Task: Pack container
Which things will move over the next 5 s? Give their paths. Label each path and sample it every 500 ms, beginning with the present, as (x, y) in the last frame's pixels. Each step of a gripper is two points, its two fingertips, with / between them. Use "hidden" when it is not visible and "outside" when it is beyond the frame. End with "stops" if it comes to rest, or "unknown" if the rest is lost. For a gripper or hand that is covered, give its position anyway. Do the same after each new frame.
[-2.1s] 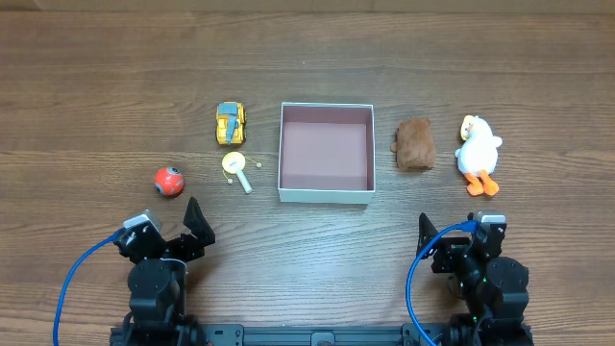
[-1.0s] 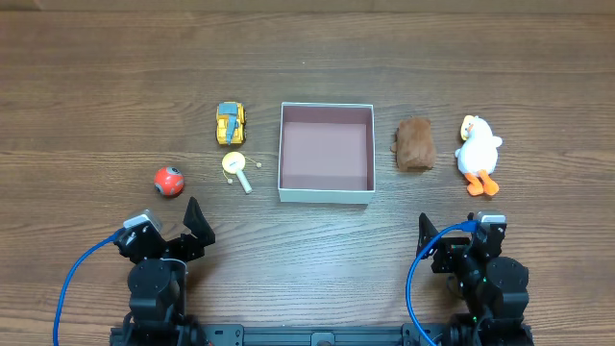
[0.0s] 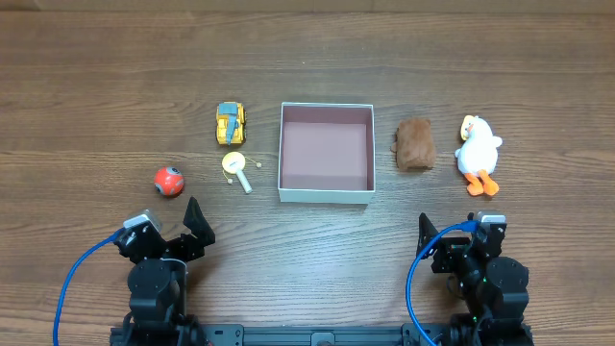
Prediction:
robot's left gripper: (146, 216)/(191, 200) (146, 216)/(191, 200) (146, 216)/(191, 200) (146, 216)/(191, 200) (146, 216)/(191, 200) (146, 216)/(191, 200) (146, 216)/(191, 200) (139, 219)/(185, 200) (170, 216)/(215, 208) (161, 181)/(213, 174) (161, 145)/(214, 138)
robot's right gripper: (422, 218)/(467, 218) (422, 218)/(467, 218) (422, 218)/(467, 218) (422, 218)/(467, 218) (422, 218)/(467, 218) (422, 218)/(467, 218) (422, 218)/(467, 218) (423, 218)/(468, 218) (418, 208)/(459, 207) (429, 177)/(476, 185) (413, 115)/(458, 127)

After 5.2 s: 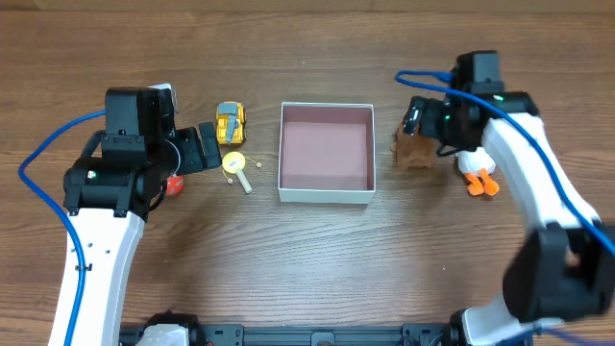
brown plush toy: (414, 144) (416, 146) (366, 133) (305, 141) (305, 150) (305, 155) stops
white plush duck: (478, 155) (478, 155) (478, 155) (478, 155) (478, 155) (478, 155) (478, 155) (477, 156) (469, 152) (377, 130) (342, 140)
robot's right gripper: (402, 129)/(444, 140) (409, 152)/(419, 155) (382, 132)/(389, 132) (302, 150)/(309, 150) (285, 154)/(321, 151) (351, 97)/(407, 98) (468, 119)/(513, 141) (462, 148)/(498, 164) (462, 165)/(473, 170) (368, 128)/(380, 128) (330, 148)/(352, 149)

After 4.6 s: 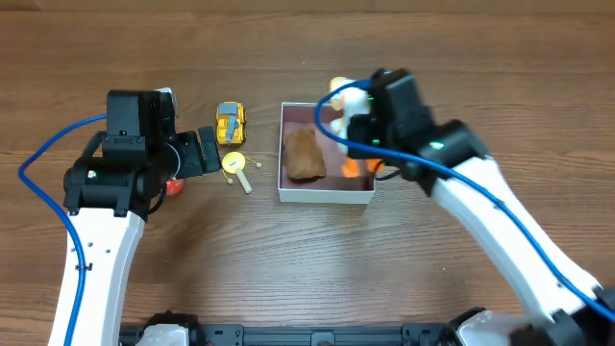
white plush duck: (355, 125) (339, 143) (339, 151) stops
yellow toy truck: (231, 123) (231, 123) (231, 123) (231, 123) (231, 123) (231, 123) (231, 120) (233, 105) (273, 114) (350, 154) (340, 174)
robot's left gripper: (160, 153)/(213, 145) (160, 152)/(213, 145) (160, 152)/(213, 145) (165, 127)/(217, 118) (200, 123)/(235, 117) (214, 132)/(250, 132) (221, 130)/(238, 131) (215, 131)/(233, 133) (268, 113)/(286, 124) (326, 149)/(333, 168) (304, 147)/(323, 189)
robot's right gripper: (352, 134)/(364, 134) (323, 148)/(360, 149) (340, 129)/(390, 133) (446, 129)/(495, 154) (432, 145)/(476, 171) (431, 151)/(476, 177) (432, 154)/(478, 180) (432, 159)/(478, 185) (435, 164)/(482, 189) stops

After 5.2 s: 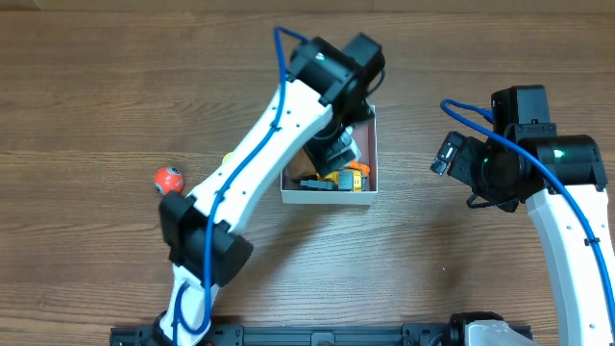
red patterned ball: (169, 181) (169, 181) hidden (170, 181) (171, 170) (170, 146) hidden hidden hidden hidden (307, 174)
robot's left gripper: (297, 120)/(324, 163) (102, 159)/(172, 161) (134, 195)/(182, 183) (154, 187)/(192, 178) (170, 189)/(185, 186) (189, 122)/(207, 122) (301, 129)/(313, 140) (347, 135)/(356, 147) (351, 135)/(362, 154) (315, 169)/(321, 178) (303, 160)/(313, 171)

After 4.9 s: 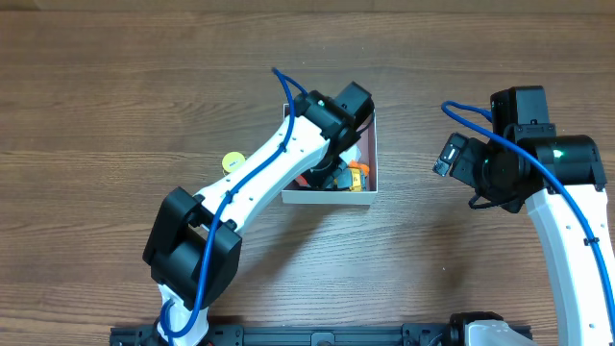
white box with pink interior: (330, 154) (330, 154) (330, 154) (330, 154) (319, 161) (319, 161) (319, 161) (324, 162) (336, 163) stops
white plush duck: (339, 150) (339, 150) (339, 150) (339, 150) (335, 158) (335, 158) (335, 158) (339, 157) (350, 157) stops
yellow toy truck: (339, 180) (339, 180) (342, 179) (342, 179) (326, 188) (326, 188) (326, 188) (332, 188) (348, 188) stops
red patterned ball: (307, 175) (302, 170) (295, 177) (295, 175) (284, 180) (284, 180) (284, 180) (289, 182) (304, 187) stops
robot's left gripper: (304, 165)/(313, 175) (294, 155)/(310, 171) (288, 151)/(312, 171) (301, 164)/(301, 165) (298, 186)/(298, 186) (298, 130)/(311, 140) (240, 155)/(245, 157) (282, 182)/(282, 182) (258, 180)/(278, 184) (238, 191)/(255, 188) (245, 188)/(246, 188)

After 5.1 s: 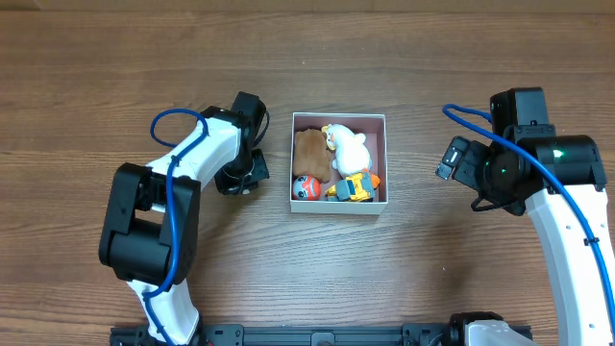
yellow rattle drum: (237, 170) (291, 129) (334, 122) (337, 139) (334, 147) stops
robot's left gripper: (244, 189)/(245, 189) (264, 113)/(266, 113) (326, 144)/(328, 145) (324, 161)/(336, 165) (251, 124)/(276, 129) (51, 220)/(137, 222) (35, 248)/(122, 249) stops
robot's right gripper: (446, 170)/(497, 194) (447, 170)/(497, 193) (447, 171)/(497, 195) (447, 172)/(498, 195) (449, 139)/(501, 161) (539, 226)/(601, 230) (514, 262)/(575, 269) (538, 232)/(608, 240) (472, 201)/(533, 203) (433, 211)/(483, 211) (427, 211)/(474, 210)

